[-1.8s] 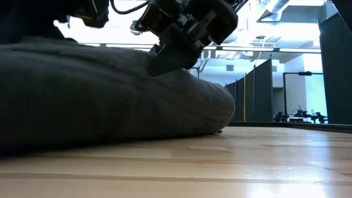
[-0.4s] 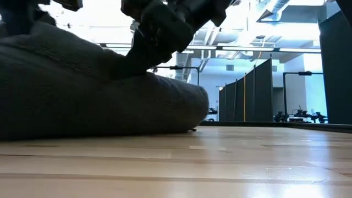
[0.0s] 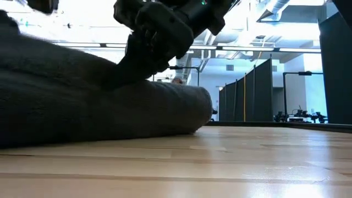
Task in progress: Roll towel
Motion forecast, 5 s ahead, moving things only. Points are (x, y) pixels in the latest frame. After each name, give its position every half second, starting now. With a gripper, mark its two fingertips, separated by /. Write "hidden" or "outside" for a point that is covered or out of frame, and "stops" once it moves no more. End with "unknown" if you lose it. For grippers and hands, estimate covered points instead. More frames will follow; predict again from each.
gray towel: (88, 96) (85, 98) (102, 102) (103, 103) (104, 104) (104, 105) (101, 106) (100, 107) (104, 110) (108, 113) (110, 114)
robot's left gripper: outside outside (30, 54)/(28, 45) (34, 77)/(31, 73) (54, 74)/(44, 80) (67, 80)/(58, 86) (56, 104)/(49, 108) (34, 99)/(33, 99) outside outside outside
robot's right gripper: (103, 85)/(103, 85) (111, 84)/(112, 83) (117, 91)/(118, 91) (119, 93)/(120, 93) (119, 93)/(120, 93) (119, 93)/(120, 93) (120, 94)/(121, 93) (119, 104)/(119, 104) (116, 102)/(115, 104) (108, 119)/(109, 122) (110, 131)/(111, 133)

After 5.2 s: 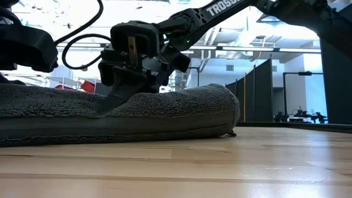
gray towel: (110, 114) (109, 114) (105, 115) (104, 115) (100, 115) (95, 109) (94, 109) (95, 110) (97, 112) (101, 116) (100, 115)
robot's right gripper: (108, 131)/(109, 133) (105, 120)/(108, 131) (105, 117)/(108, 127) (106, 123)/(109, 131) (101, 122)/(104, 130) (102, 125)/(106, 132) (109, 129)/(113, 136) (108, 129)/(112, 135) (108, 129)/(112, 135) (106, 128)/(110, 134) (106, 109)/(109, 117)

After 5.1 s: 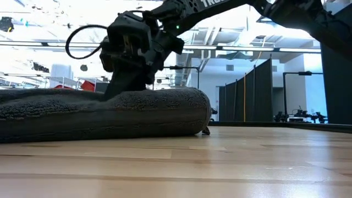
gray towel: (99, 114) (101, 111) (100, 110) (94, 112) (92, 112) (94, 113) (96, 115) (98, 117) (93, 114) (93, 115) (90, 113)
robot's left gripper: outside outside outside outside outside outside (17, 78)/(17, 78) (8, 104)/(8, 104) outside outside outside
robot's right gripper: (106, 104)/(109, 112) (114, 70)/(116, 79) (168, 38)/(161, 51) (154, 105)/(153, 110) (163, 130)/(162, 134) (162, 133)/(161, 137) (157, 132)/(157, 136) (157, 132)/(156, 136) (154, 131)/(153, 135) stops

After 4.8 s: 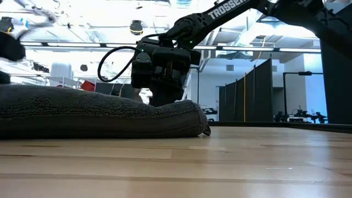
gray towel: (93, 115) (85, 111) (88, 110) (86, 104) (103, 104) (128, 109) (139, 118) (137, 119) (132, 118) (127, 118) (123, 113)
robot's right gripper: (153, 131)/(152, 135) (152, 131)/(152, 135) (155, 131)/(154, 135) (163, 132)/(162, 136) (202, 130)/(197, 135) (248, 136)/(247, 136) (236, 142)/(236, 142) (228, 145)/(228, 145) (218, 138)/(218, 138) (212, 138)/(212, 138) (211, 138)/(211, 138)

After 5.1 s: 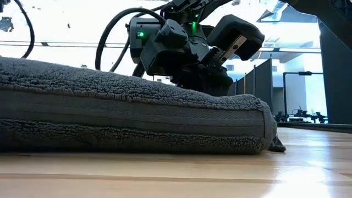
gray towel: (122, 112) (122, 113) (122, 113) (122, 113) (121, 113) (120, 115) (120, 117) (122, 117) (126, 117) stops
robot's left gripper: outside outside outside outside (54, 52)/(31, 38) outside (38, 84)/(20, 81) (22, 111)/(21, 111) (17, 123)/(16, 123) (57, 104)/(57, 104) (66, 102)/(66, 102)
robot's right gripper: (210, 138)/(210, 138) (209, 138)/(209, 138) (207, 138)/(207, 138) (206, 138)/(206, 138) (209, 137)/(209, 137) (208, 137)/(208, 137) (197, 137)/(197, 137) (198, 137)/(198, 137) (201, 81)/(184, 95) outside/(182, 3) outside

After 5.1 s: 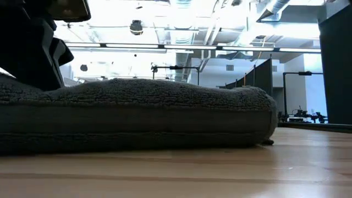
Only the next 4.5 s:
gray towel: (127, 117) (128, 119) (127, 119) (127, 121) (108, 116) (107, 113) (118, 109) (141, 103) (147, 105) (151, 107)
robot's left gripper: (65, 102)/(65, 102) (56, 121)/(56, 121) (55, 121)/(55, 121) (55, 121)/(55, 121) (19, 55)/(19, 55) outside outside (77, 37)/(77, 37) (92, 54)/(86, 33) (94, 106)/(64, 92)
robot's right gripper: outside outside/(137, 11) (113, 90)/(101, 76) (114, 163)/(99, 131) (97, 150)/(95, 145) (116, 139)/(115, 140) (147, 118)/(147, 124) (180, 83)/(182, 93) (193, 89)/(194, 100) (188, 90)/(189, 101)

